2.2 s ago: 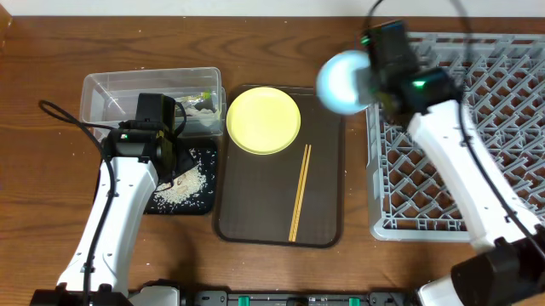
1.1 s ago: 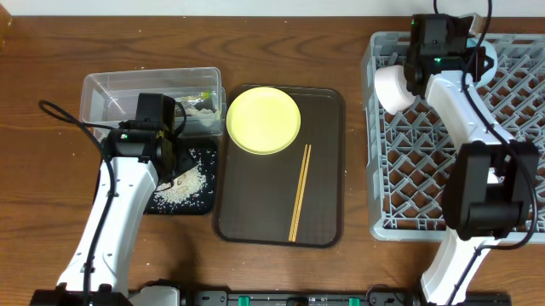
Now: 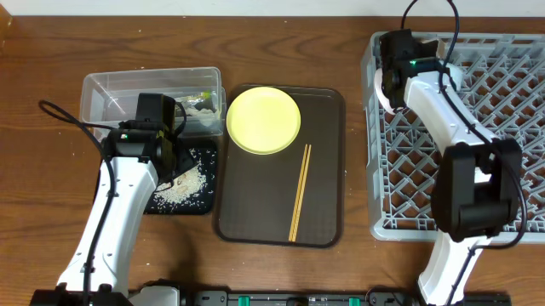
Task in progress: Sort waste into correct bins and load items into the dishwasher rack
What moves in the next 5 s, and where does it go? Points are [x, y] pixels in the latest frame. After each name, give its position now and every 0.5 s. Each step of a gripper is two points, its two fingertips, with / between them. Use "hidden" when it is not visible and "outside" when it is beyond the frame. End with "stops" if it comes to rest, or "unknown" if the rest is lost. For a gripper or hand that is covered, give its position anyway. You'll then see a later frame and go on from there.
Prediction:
wooden chopstick: [301, 193] [301, 193] [301, 193] [301, 193] [308, 194] [328, 186] [354, 165] [385, 153] [395, 165] [390, 166] [390, 166]
wooden chopstick: [298, 193] [298, 193] [298, 193] [298, 193] [293, 192] [286, 190] stops
robot's right gripper: [442, 90]/[454, 88] [369, 82]/[390, 81] [309, 150]/[324, 149] [298, 192]/[313, 190] [304, 196]/[318, 195] [316, 193]/[318, 193] [326, 179]/[326, 179] [392, 147]/[392, 147] [396, 160]/[398, 160] [389, 158]/[400, 158] [339, 130]/[357, 127]

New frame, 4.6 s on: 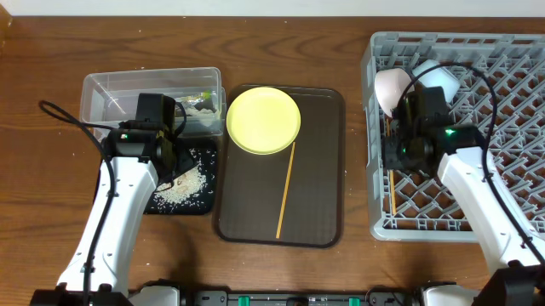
wooden chopstick: [286, 190] [286, 190] [286, 190] [286, 190] [288, 191] [298, 193] [304, 194] [328, 179] [385, 141] [398, 163] [393, 165]
robot's right gripper: [385, 153]/[398, 153] [322, 138]/[341, 134] [280, 182]/[298, 177] [285, 189]/[303, 186] [284, 190]/[300, 188] [295, 196]/[309, 194] [303, 197]/[307, 197] [316, 190]/[316, 190] [386, 144]/[386, 144] [397, 163]/[397, 163] [389, 155]/[402, 154]

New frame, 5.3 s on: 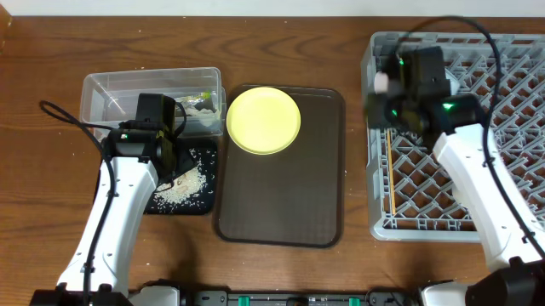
yellow plate: [263, 121] [263, 121] [264, 121] [290, 120] [383, 100] [441, 104] [456, 121] [444, 129] [445, 131] stops
robot's left gripper: [155, 178]/[181, 162] [155, 178]/[181, 162] [155, 178]/[181, 163] [155, 178]/[181, 162] [155, 178]/[181, 162] [155, 178]/[181, 162] [155, 178]/[181, 163] [155, 179]/[181, 163] [155, 171]/[183, 158] [177, 151]/[207, 146] [175, 181]/[206, 176]
robot's right gripper: [358, 103]/[381, 101] [295, 104]/[315, 98] [295, 126]/[304, 125] [319, 123]/[319, 123] [428, 86]/[428, 86] [521, 98]/[521, 98] [501, 106]/[501, 106] [439, 111]/[456, 110] [440, 97]/[487, 103] [392, 120]/[436, 123] [394, 144]/[438, 149]

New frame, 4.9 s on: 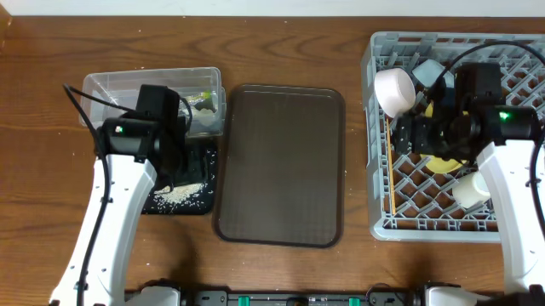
robot's left gripper: [175, 178]/[206, 174] [168, 183]/[209, 183] [163, 186]/[206, 186] [162, 186]/[208, 186] [162, 186]/[208, 186] [162, 186]/[208, 186] [162, 186]/[208, 186] [162, 186]/[208, 186] [162, 186]/[208, 186] [159, 179]/[204, 179] [157, 168]/[201, 169]
robot's right gripper: [393, 140]/[437, 145] [399, 159]/[447, 159] [402, 176]/[450, 176] [403, 182]/[452, 183] [411, 164]/[463, 163] [408, 168]/[458, 166] [401, 173]/[448, 173] stops

